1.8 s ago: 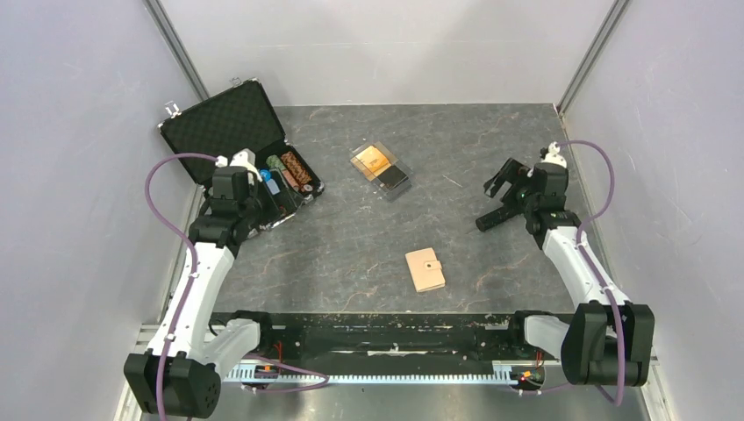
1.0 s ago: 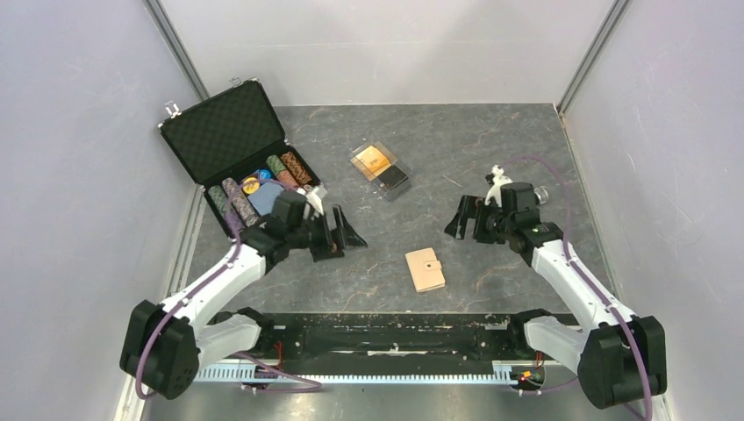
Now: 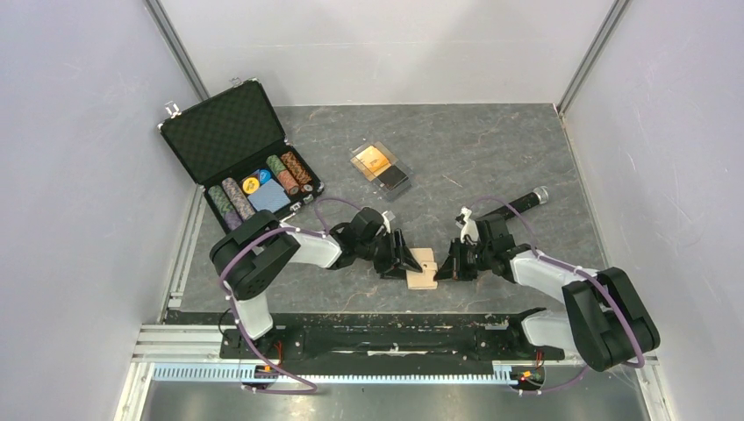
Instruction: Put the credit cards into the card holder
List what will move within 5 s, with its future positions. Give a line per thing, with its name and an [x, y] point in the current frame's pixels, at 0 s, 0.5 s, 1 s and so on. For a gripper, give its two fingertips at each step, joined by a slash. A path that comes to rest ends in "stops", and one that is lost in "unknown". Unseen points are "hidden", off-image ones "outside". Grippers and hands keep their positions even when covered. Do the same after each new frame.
beige card holder: [422, 269] [424, 262] [425, 256] [423, 257] [421, 258] [411, 245] [404, 241] [397, 242] [385, 251] [371, 262] [369, 263]
robot's left gripper: [410, 276]/[421, 270] [383, 256]/[403, 248] [361, 260]/[380, 250] [362, 263]/[381, 253] [362, 263]/[381, 253] [366, 261]/[384, 252] [386, 253]/[397, 247] [393, 248]/[393, 248] [372, 262]/[372, 262] [365, 268]/[365, 268] [364, 268]/[364, 268]
robot's right gripper: [434, 278]/[434, 278] [427, 247]/[427, 247] [429, 256]/[438, 257] [430, 259]/[445, 259] [434, 257]/[434, 257] [425, 243]/[425, 243] [418, 242]/[418, 242] [412, 235]/[424, 235] [389, 242]/[413, 231] [372, 259]/[396, 244] [371, 258]/[393, 245]

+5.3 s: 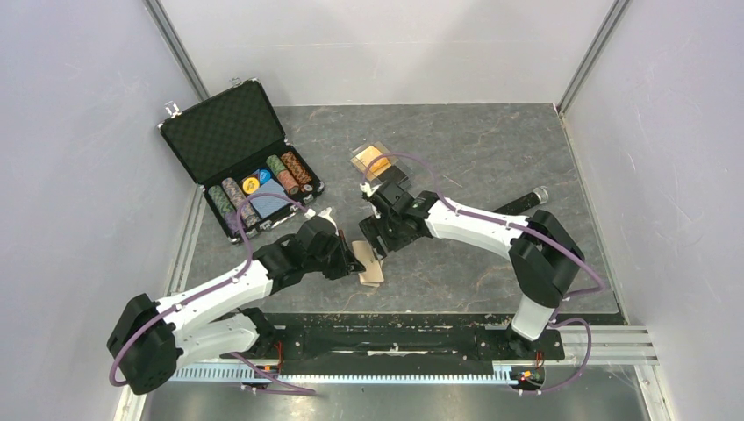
beige card holder: [369, 263] [370, 261] [370, 259] [370, 259] [369, 260] [367, 262] [373, 239] [379, 215] [372, 243] [370, 262] [381, 258]
robot's left gripper: [363, 268]/[363, 268] [364, 266]/[364, 266] [364, 265]/[364, 265] [364, 265]/[364, 265] [364, 266]/[364, 266] [363, 268]/[363, 268] [355, 270]/[367, 264] [326, 253]/[352, 250] [321, 239]/[350, 251] [347, 233]/[372, 251] [351, 225]/[376, 243]
robot's right gripper: [378, 255]/[399, 242] [414, 251]/[437, 241] [392, 244]/[410, 238] [389, 258]/[398, 256] [387, 263]/[393, 262] [382, 262]/[389, 261] [383, 258]/[383, 258] [377, 214]/[377, 214] [377, 227]/[377, 227] [376, 236]/[376, 236] [375, 240]/[375, 240]

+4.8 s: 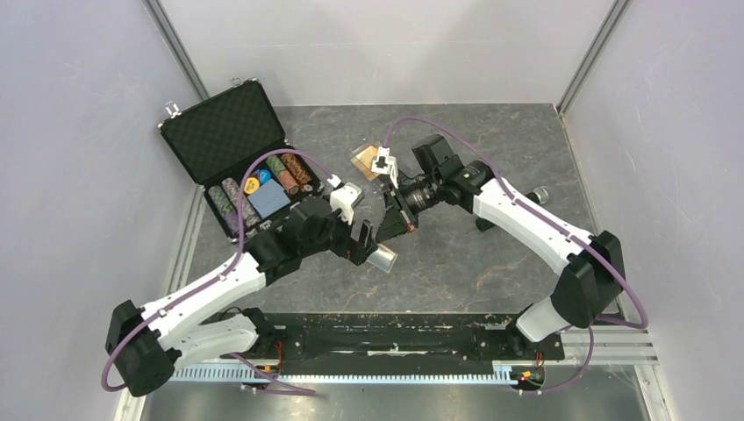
beige card holder: [379, 256] [383, 260] [373, 260] [373, 263] [373, 266] [375, 268] [378, 272] [381, 274] [382, 279] [387, 285] [389, 280]
robot's left gripper: [351, 227]/[376, 244] [355, 227]/[379, 246] [347, 221]/[365, 251] [362, 222]/[368, 258] [373, 231]/[374, 256] [371, 244]/[371, 258] [373, 258]/[373, 258] [371, 258]/[371, 258] [376, 261]/[376, 261] [381, 262]/[381, 262] [368, 241]/[385, 251]
robot's right gripper: [375, 239]/[375, 239] [376, 241]/[376, 241] [377, 243]/[377, 243] [377, 246]/[377, 246] [377, 246]/[377, 246] [376, 244]/[376, 244] [377, 236]/[381, 230] [390, 252]/[403, 237] [388, 280]/[394, 266] [389, 269]/[389, 269] [388, 262]/[388, 262]

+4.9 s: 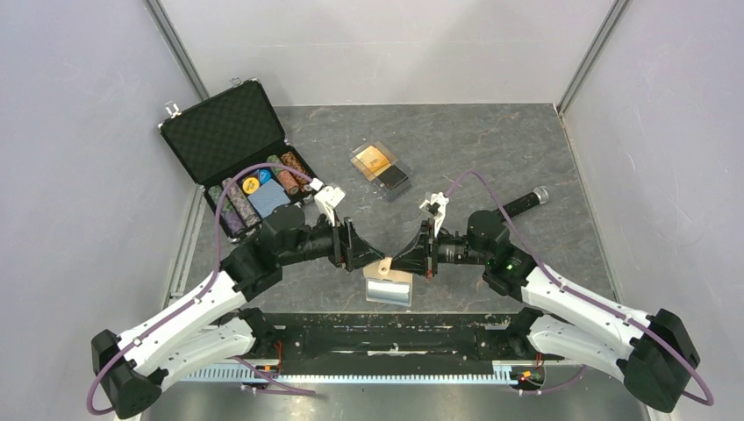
beige card holder: [388, 284] [392, 264] [392, 257] [393, 250] [393, 251] [394, 257] [393, 259] [391, 261] [386, 263] [386, 269] [390, 264]
robot's right gripper: [388, 264]/[388, 264] [394, 237]/[394, 237] [398, 225]/[398, 225] [397, 224]/[397, 224] [395, 224]/[395, 224] [396, 235]/[396, 235] [394, 237]/[394, 237] [393, 237]/[393, 237] [392, 237]/[404, 233] [394, 256]/[405, 243] [391, 251]/[391, 251]

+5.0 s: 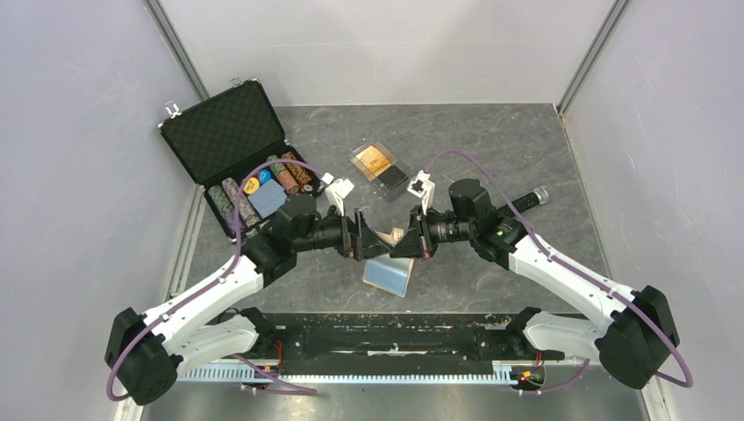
beige card holder: [389, 264] [397, 253] [403, 253] [417, 272] [417, 272] [417, 272] [417, 272] [420, 272] [423, 272] [431, 273] [431, 273]
robot's left gripper: [377, 240]/[392, 247] [366, 246]/[379, 251] [346, 237]/[365, 242] [346, 242]/[366, 247] [347, 244]/[367, 247] [358, 262]/[376, 260] [367, 270]/[385, 266] [372, 276]/[391, 273] [390, 273]/[408, 270] [390, 259]/[414, 257] [349, 221]/[375, 215]
robot's right gripper: [391, 252]/[391, 252] [397, 233]/[397, 233] [411, 243]/[411, 243] [423, 258]/[431, 264] [430, 236]/[453, 241] [418, 256]/[427, 255] [430, 268]/[434, 268] [427, 279]/[431, 280] [427, 281]/[432, 281] [426, 261]/[432, 262] [412, 242]/[429, 243]

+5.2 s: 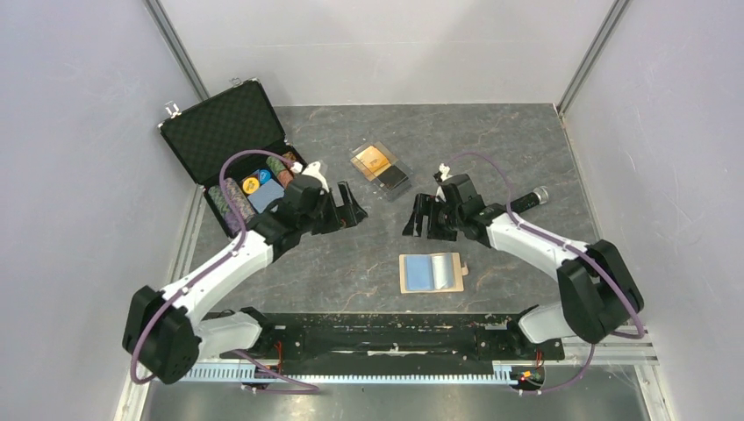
clear tray of gold and black cards: [380, 170] [380, 170] [380, 170] [376, 186] [369, 209] [340, 249] [331, 260] [322, 263] stops
robot's left gripper: [338, 221]/[365, 214] [323, 228]/[351, 223] [320, 244]/[348, 240] [319, 254]/[346, 250] [318, 247]/[345, 242] [323, 247]/[349, 241] [327, 262]/[346, 258] [328, 268]/[344, 264] [337, 266]/[350, 262] [329, 264]/[344, 260] [336, 262]/[336, 262]
robot's right gripper: [405, 232]/[427, 235] [392, 187]/[415, 198] [398, 182]/[409, 187] [414, 185]/[414, 185] [405, 202]/[405, 202] [374, 235]/[376, 235] [353, 247]/[363, 249] [349, 252]/[357, 254] stops

